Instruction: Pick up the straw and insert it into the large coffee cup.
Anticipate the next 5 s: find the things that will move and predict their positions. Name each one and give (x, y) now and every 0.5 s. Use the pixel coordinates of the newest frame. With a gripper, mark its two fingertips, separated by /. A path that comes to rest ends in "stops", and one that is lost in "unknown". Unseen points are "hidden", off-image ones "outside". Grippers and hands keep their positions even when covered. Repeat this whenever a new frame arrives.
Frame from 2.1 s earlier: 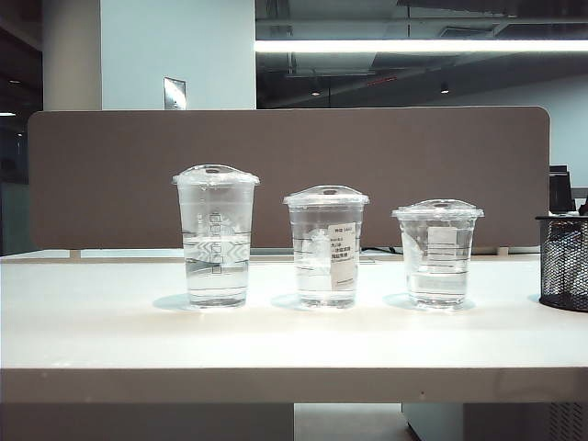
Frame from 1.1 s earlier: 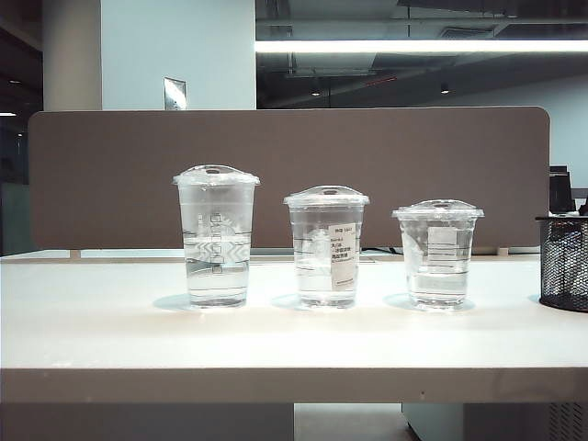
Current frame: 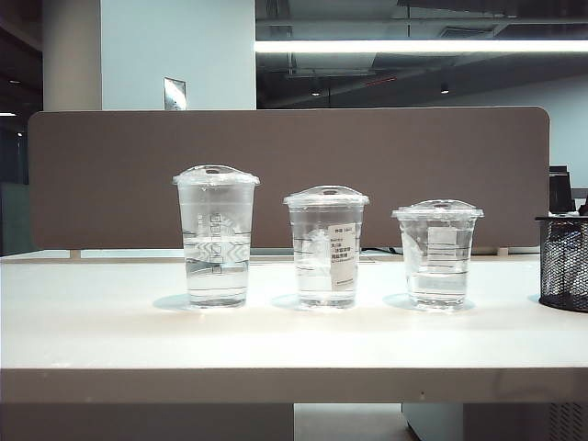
white drinking straw: hidden hidden hidden hidden hidden hidden hidden hidden (579, 211) (549, 165) (503, 55)
black mesh pen holder: (579, 264) (579, 264) (579, 264) (579, 264) (579, 264) (579, 264) (579, 264) (579, 264) (573, 263) (546, 259) (544, 258)
robot's right gripper: outside outside outside outside outside outside outside (579, 178)/outside outside (580, 105)/(586, 106) outside

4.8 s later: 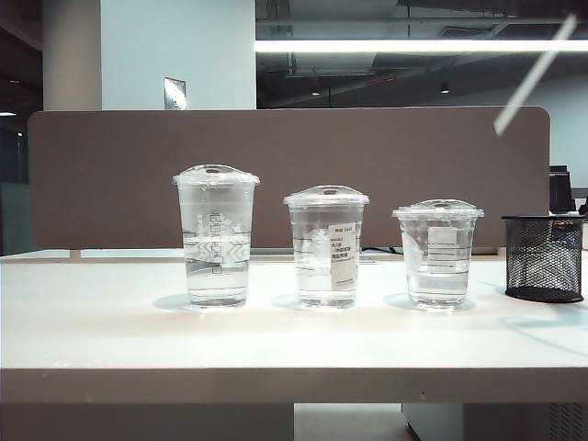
white drinking straw: (536, 74) (438, 17) (329, 26) (268, 51) (253, 76) (235, 97) (238, 102) (244, 88) (249, 87) (248, 97) (243, 110)
robot's right gripper: (565, 15)/(572, 16) outside outside outside (276, 3)/(281, 7) (259, 33)/(264, 36) (261, 40)/(266, 43) (270, 22)/(275, 26) (273, 23)/(277, 27) (271, 37)/(276, 40) (267, 38)/(272, 42)

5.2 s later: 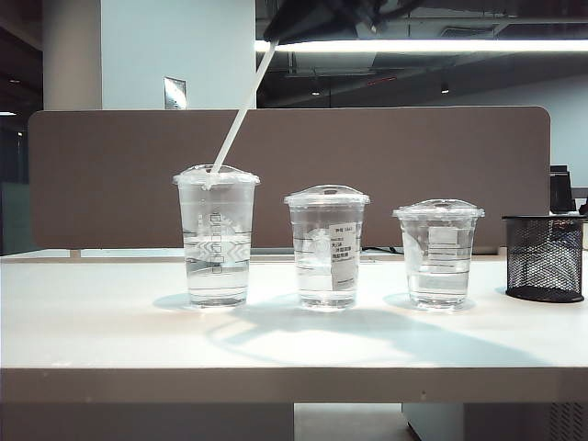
white drinking straw: (241, 115) (210, 163) (212, 209) stops
robot's right gripper: (265, 53)/(270, 57) (255, 63)/(268, 71) (258, 16)/(289, 29) outside outside outside outside outside outside stops

